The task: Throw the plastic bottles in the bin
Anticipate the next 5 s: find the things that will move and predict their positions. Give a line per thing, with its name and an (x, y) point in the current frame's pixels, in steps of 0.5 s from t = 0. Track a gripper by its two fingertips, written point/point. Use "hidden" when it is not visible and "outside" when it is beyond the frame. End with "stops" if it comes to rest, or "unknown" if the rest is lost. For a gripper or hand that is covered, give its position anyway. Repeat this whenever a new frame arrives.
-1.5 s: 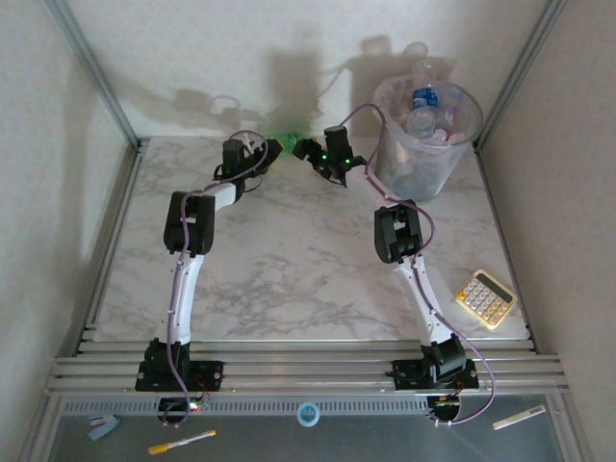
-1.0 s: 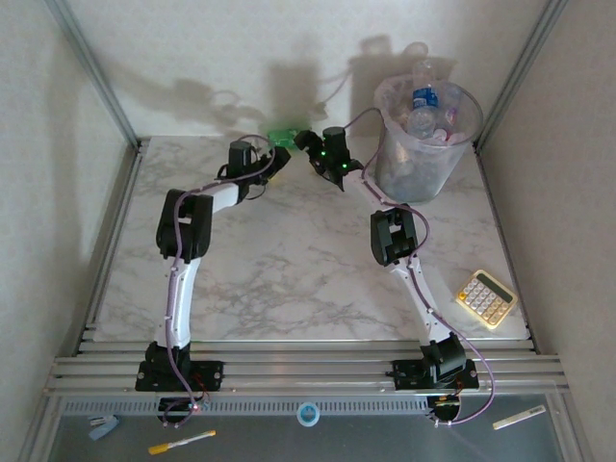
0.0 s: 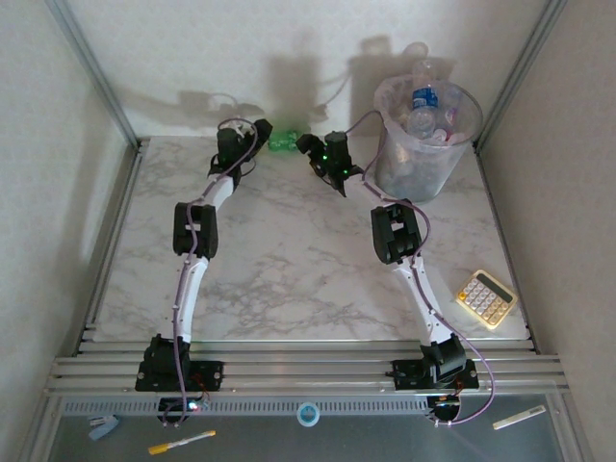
green plastic bottle: (289, 142) (307, 152) (322, 157) (335, 171) (331, 190) (339, 185) (399, 129) (438, 104) (444, 122) (449, 124) (449, 125)
translucent bin with liner: (423, 140) (424, 140) (429, 137) (434, 138) (437, 143) (436, 150) stops
clear bottle with blue label: (423, 100) (424, 100) (429, 98) (435, 101) (440, 111) (442, 125) hidden hidden (442, 123) stops
robot's left gripper: (264, 137)/(273, 124) (288, 151)/(295, 144) (306, 164)/(311, 160) (322, 186)/(325, 183) (274, 149)/(284, 145) (232, 131)/(254, 125) (212, 135)/(238, 130) (210, 144)/(236, 138) (210, 152)/(237, 146) (198, 168)/(226, 162) (161, 238)/(195, 226)
robot's right gripper: (299, 142)/(310, 158) (302, 150)/(313, 166) (311, 154)/(324, 172) (327, 164)/(339, 175) (329, 201)/(343, 210) (297, 216)/(313, 219) (348, 156)/(371, 147) (420, 116)/(450, 110) (419, 127)/(460, 130) (421, 138)/(462, 140) (415, 212)/(451, 217)

